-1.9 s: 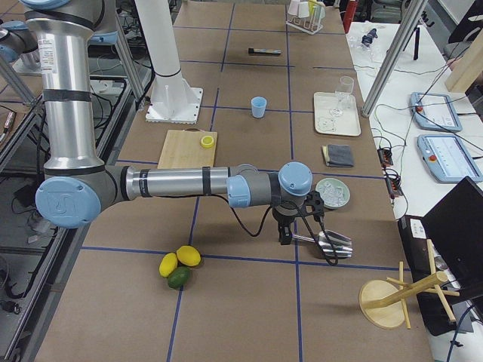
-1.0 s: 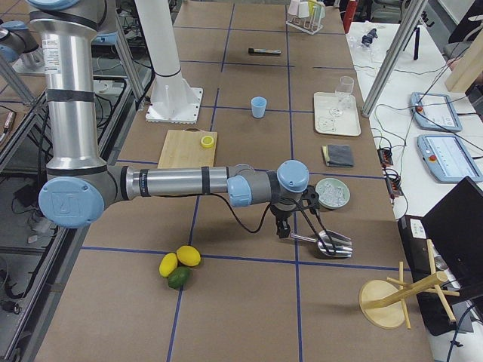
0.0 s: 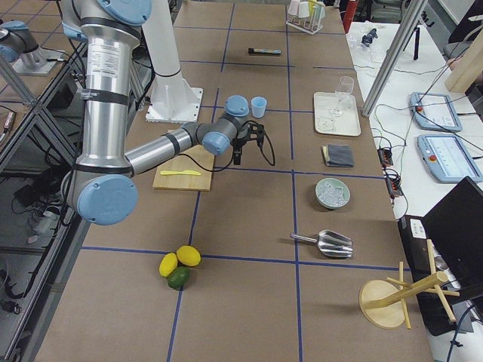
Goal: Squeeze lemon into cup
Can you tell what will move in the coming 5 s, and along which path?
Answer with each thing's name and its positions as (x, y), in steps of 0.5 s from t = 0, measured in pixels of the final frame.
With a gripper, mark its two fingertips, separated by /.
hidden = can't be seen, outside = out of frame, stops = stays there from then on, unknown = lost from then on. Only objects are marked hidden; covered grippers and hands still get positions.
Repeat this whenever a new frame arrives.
yellow lemon slice: hidden hidden hidden (208, 140) (208, 140) (208, 140) (209, 140) (211, 140) (213, 140) (214, 135) (223, 125)
robot's right gripper: (238, 146)/(237, 163) (217, 131)/(213, 146) (207, 129)/(203, 143) (206, 133)/(202, 146) (206, 135)/(203, 147) (206, 137)/(203, 149) (209, 138)/(206, 147) (210, 137)/(208, 144) (209, 138)/(208, 143) (209, 134)/(208, 138) (216, 124)/(214, 129)

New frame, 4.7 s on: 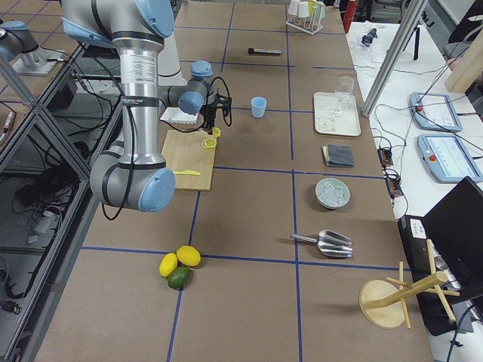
yellow lemon slice: (215, 132) (231, 119) (248, 105) (262, 94) (261, 94) (261, 95) hidden hidden hidden hidden hidden
robot's left gripper: outside outside outside outside outside outside outside (277, 11)/(275, 15) (276, 36)/(275, 42) (273, 47)/(271, 53) (272, 51)/(271, 53)
robot's right gripper: (212, 129)/(210, 134) (220, 116)/(218, 121) (242, 98)/(241, 103) (260, 91)/(258, 96) (260, 92)/(258, 99) (258, 94)/(255, 102) (258, 91)/(253, 102) (263, 89)/(257, 102) (269, 102)/(264, 117) (271, 105)/(266, 120) (271, 106)/(266, 121)

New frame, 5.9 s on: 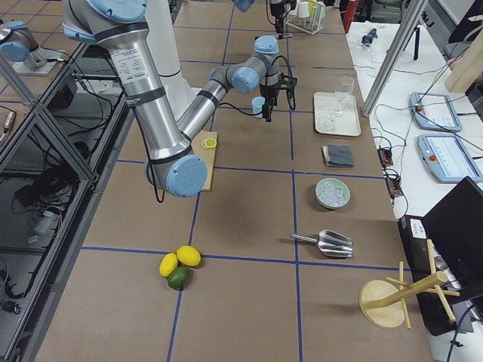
metal muddler with black tip: (275, 37) (279, 43) (282, 48) hidden hidden hidden hidden (261, 89) hidden hidden hidden
robot's left gripper: (282, 37)/(281, 39) (283, 40)/(282, 42) (287, 48)/(285, 50) (287, 60)/(284, 63) (283, 71)/(281, 74) (278, 78)/(275, 81) (277, 84)/(274, 87) (277, 87)/(274, 90) (277, 87)/(274, 90) (277, 72)/(275, 75) (291, 47)/(289, 50)
robot's right gripper: (274, 107)/(269, 121) (277, 110)/(272, 125) (280, 114)/(276, 129) (282, 114)/(277, 129) (282, 113)/(277, 129) (282, 114)/(277, 129) (281, 114)/(277, 130) (281, 114)/(277, 130) (281, 114)/(277, 130) (282, 114)/(277, 130) (284, 119)/(280, 134)

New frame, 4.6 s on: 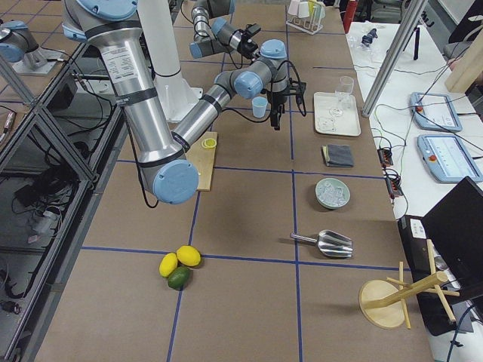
metal muddler with black tip: hidden (293, 47) (286, 45) (275, 41) (267, 39) (267, 44) (267, 47) (265, 49) stops
robot's left gripper: (279, 67)/(276, 69) (294, 45)/(292, 48) (304, 32)/(302, 35) (285, 33)/(283, 36) (274, 39)/(274, 42) (274, 45)/(274, 47) (274, 47)/(274, 49) (273, 49)/(273, 52) (271, 51)/(271, 54) (275, 38)/(273, 45) (284, 0)/(280, 9)
robot's right gripper: (282, 114)/(277, 130) (285, 122)/(282, 138) (287, 145)/(285, 162) (284, 151)/(283, 169) (283, 149)/(281, 167) (283, 148)/(282, 167) (281, 151)/(280, 170) (279, 153)/(278, 172) (279, 152)/(278, 172) (280, 153)/(279, 172) (281, 163)/(280, 183)

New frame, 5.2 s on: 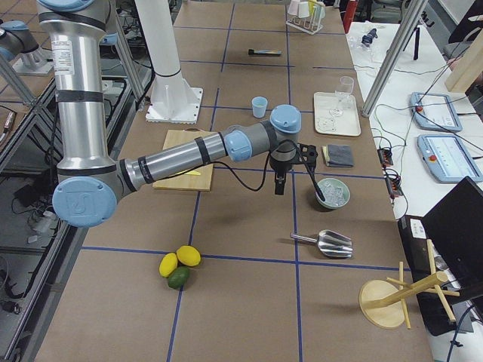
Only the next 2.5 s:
robot's right gripper: (280, 173)/(279, 194) (274, 203)/(274, 227) stops

